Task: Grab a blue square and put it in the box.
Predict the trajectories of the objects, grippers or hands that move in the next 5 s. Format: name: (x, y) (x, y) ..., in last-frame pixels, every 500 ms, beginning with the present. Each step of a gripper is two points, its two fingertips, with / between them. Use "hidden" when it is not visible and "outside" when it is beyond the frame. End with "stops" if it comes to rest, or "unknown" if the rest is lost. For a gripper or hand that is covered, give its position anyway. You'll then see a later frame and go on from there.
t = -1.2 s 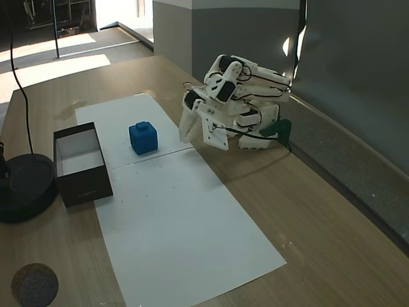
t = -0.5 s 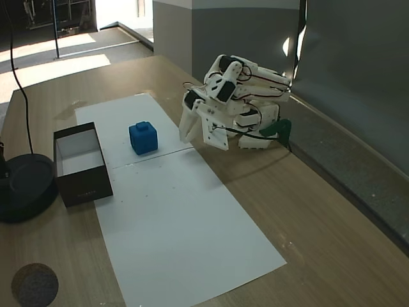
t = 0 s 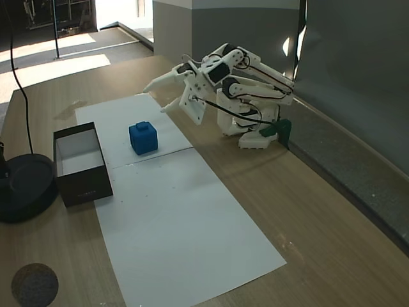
blue cube: (143, 138) (143, 138) (143, 138) (133, 121) (109, 94) (85, 103) (82, 147) (83, 156) (84, 160) stops
gripper: (159, 112)/(144, 95) (161, 110)/(134, 99) (155, 128)/(123, 133) (155, 137)/(140, 140) (108, 65)/(93, 56) (85, 118)/(69, 113) (92, 144)/(63, 142) (121, 62)/(119, 61) (188, 37)/(188, 36) (174, 64)/(174, 64) (152, 110)/(152, 110)

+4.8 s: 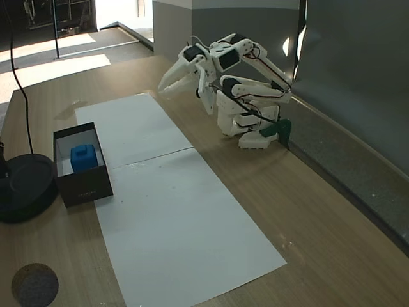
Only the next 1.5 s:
gripper: (160, 91)/(160, 91) (155, 126)/(155, 126) (183, 142)/(183, 142) (183, 142)/(183, 142)

